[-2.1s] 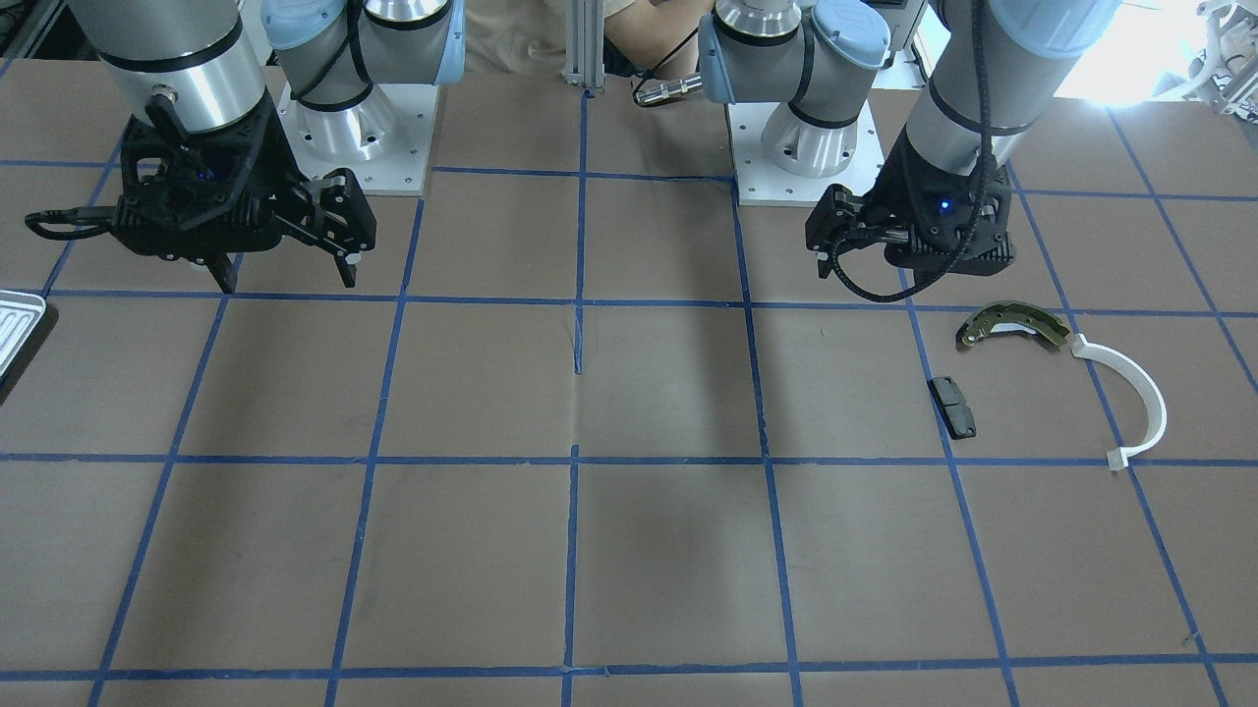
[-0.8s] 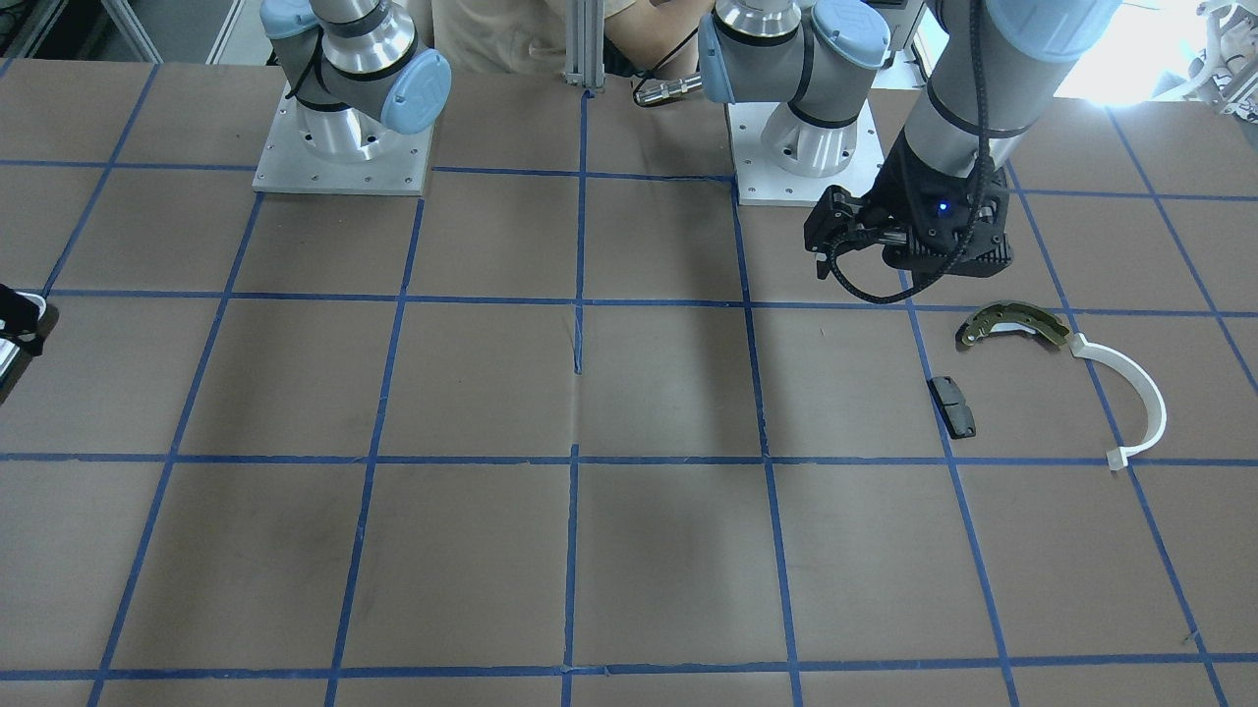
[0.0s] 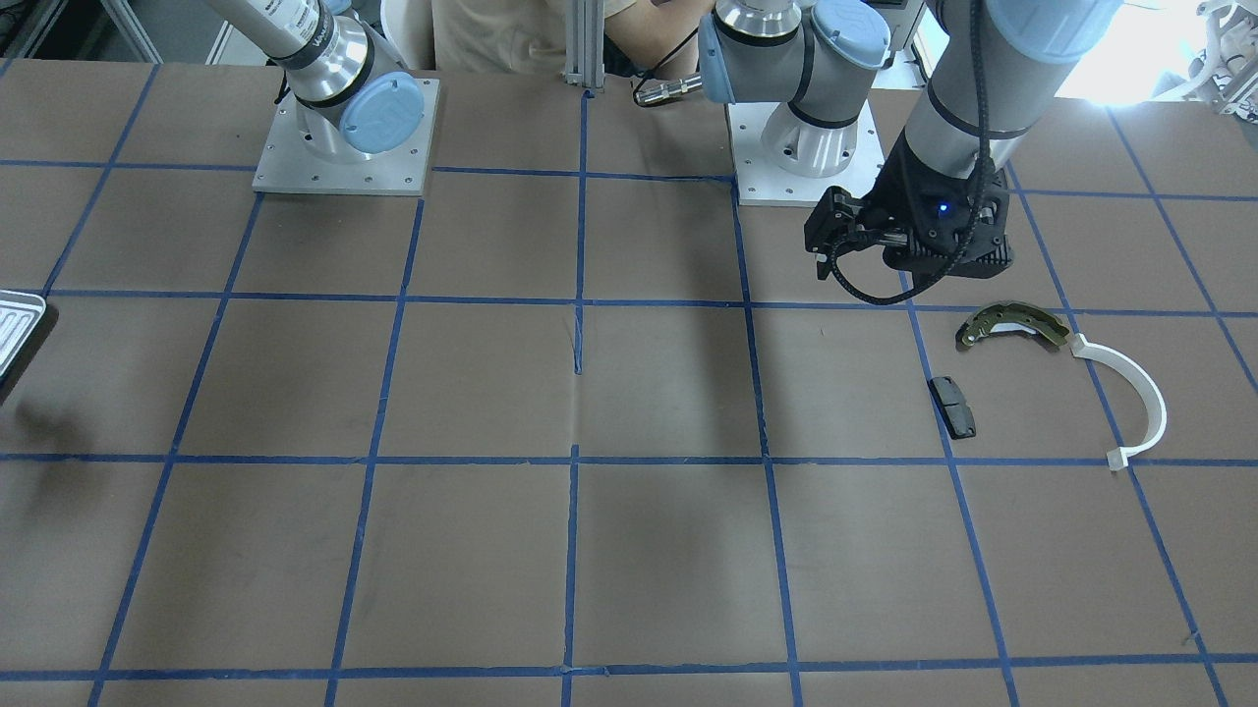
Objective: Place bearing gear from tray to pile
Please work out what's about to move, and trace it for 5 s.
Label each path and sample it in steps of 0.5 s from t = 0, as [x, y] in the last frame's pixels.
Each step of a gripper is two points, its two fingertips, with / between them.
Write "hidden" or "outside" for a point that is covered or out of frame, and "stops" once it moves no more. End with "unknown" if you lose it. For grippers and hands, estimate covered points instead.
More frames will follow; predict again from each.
robot's left gripper: [909, 283]/[823, 275] [905, 281]/[819, 272] [904, 281]/[819, 273] [904, 282]/[819, 273] [905, 280]/[820, 271] [903, 282]/[818, 274] [902, 284]/[817, 276] [903, 285]/[818, 277] [900, 300]/[816, 292] [893, 319]/[810, 313] [826, 336]/[746, 328]
robot's right gripper: outside outside outside outside outside [81, 436]/[57, 439] [368, 419]/[347, 418] [564, 384]/[545, 383] [619, 379]/[600, 379] [522, 410]/[449, 405] [279, 426]/[188, 434]

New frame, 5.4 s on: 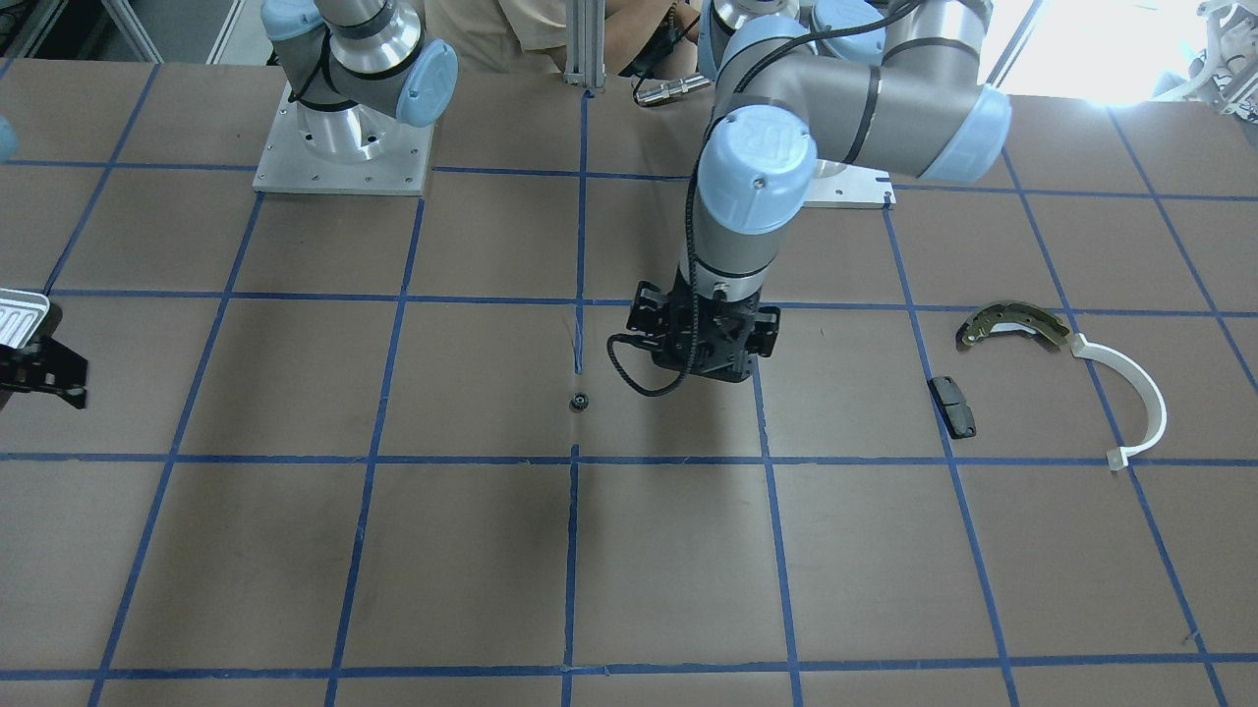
robot's left gripper: [731, 360]/[656, 345] [639, 397]/[572, 374] [611, 415]/[553, 392] [600, 413]/[554, 395] [585, 409]/[568, 401] [596, 412]/[580, 405] [724, 435]/[705, 429] [894, 445]/[874, 440] [1010, 430]/[992, 426] [1049, 412]/[1032, 408] [1017, 407]/[1001, 403]
robot's right gripper: [81, 403]/outside outside outside outside outside outside [92, 393]/[68, 396] [360, 373]/[340, 375] [557, 349]/[539, 349] [613, 346]/[594, 344] [600, 360]/[543, 355]

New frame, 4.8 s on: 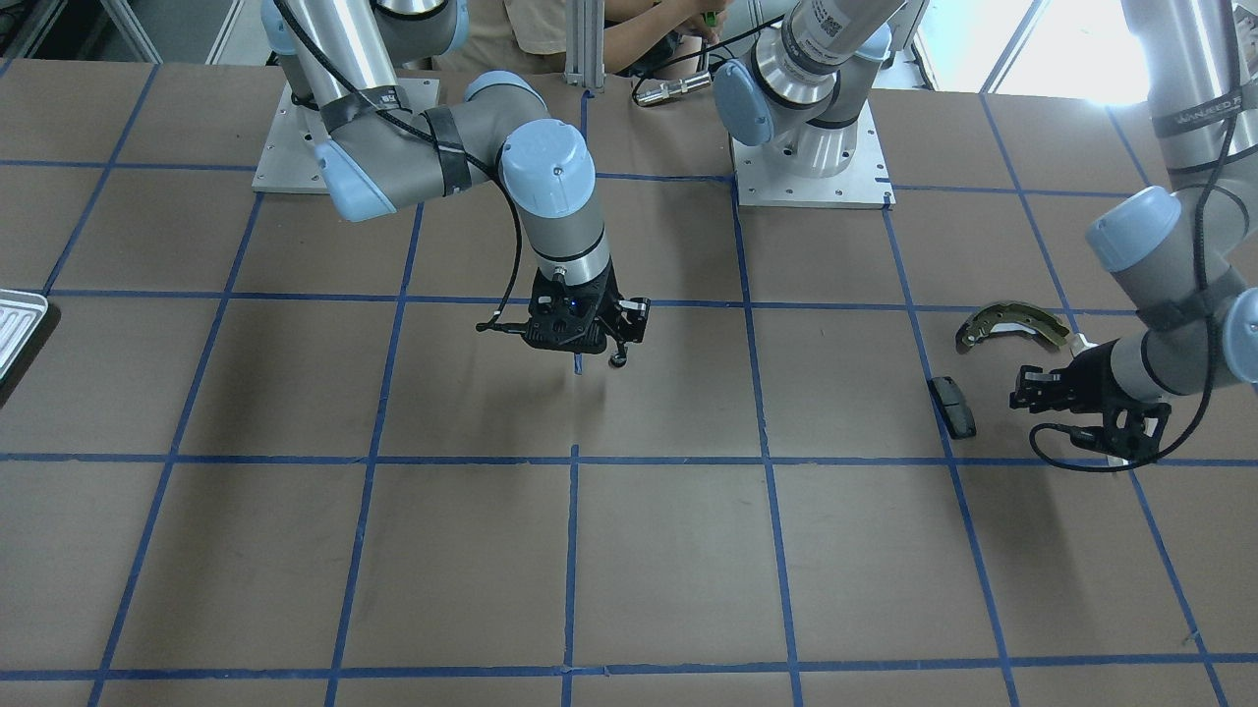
robot's left gripper: [1027, 407]/[1011, 403] [1011, 406]/[995, 403] [1043, 398]/[998, 389] [1018, 424]/[948, 411] [878, 428]/[805, 416] [716, 392]/[646, 378] [672, 369]/[607, 353] [663, 361]/[602, 345] [648, 360]/[599, 347] [640, 362]/[594, 350] [620, 359]/[605, 355]
robot's right gripper: [617, 352]/[579, 349] [498, 379]/[418, 379] [367, 328]/[268, 330] [399, 280]/[303, 282] [408, 274]/[315, 280] [389, 252]/[293, 256] [366, 247]/[264, 246] [374, 250]/[274, 251] [378, 252]/[279, 253] stops

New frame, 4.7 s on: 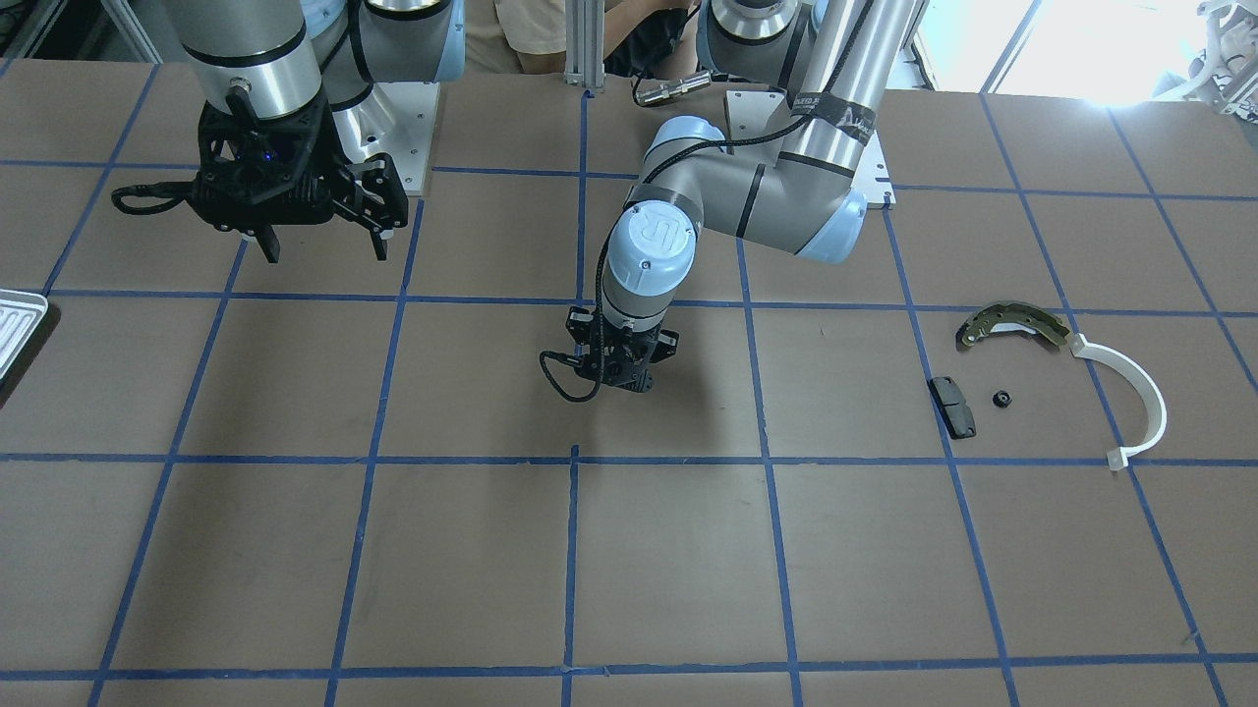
robot's left gripper: [632, 360]/[595, 351] [622, 360]/[606, 356] [699, 383]/[682, 380] [914, 397]/[896, 394] [1024, 394]/[1008, 391] [1047, 398]/[1032, 395] [1042, 402]/[1027, 399] [1042, 399]/[1029, 395] [1034, 395]/[1021, 392] [1030, 395]/[1017, 392] [1042, 398]/[1016, 392]
robot's right gripper: [380, 253]/[282, 255] [381, 256]/[284, 257] [381, 255]/[283, 257] [381, 255]/[284, 257] [382, 255]/[284, 257] [381, 256]/[284, 257] [382, 256]/[285, 257] [379, 257]/[282, 260] [380, 256]/[284, 259] [380, 264]/[281, 268] [378, 285]/[277, 290]

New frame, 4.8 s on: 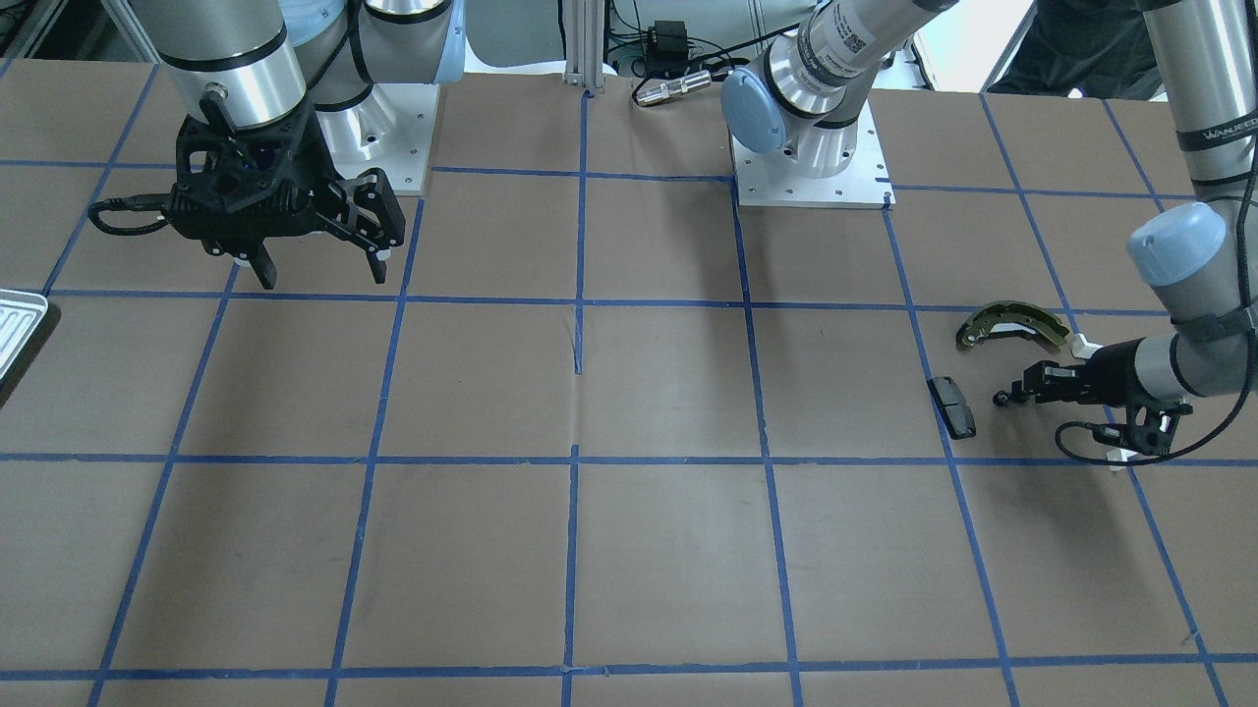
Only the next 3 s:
robot's left gripper: [1032, 396]/[1014, 392] [1078, 405]/[1028, 395] [1090, 412]/[1012, 401] [954, 354]/[863, 341] [879, 288]/[789, 274] [876, 262]/[787, 248] [880, 261]/[792, 246]

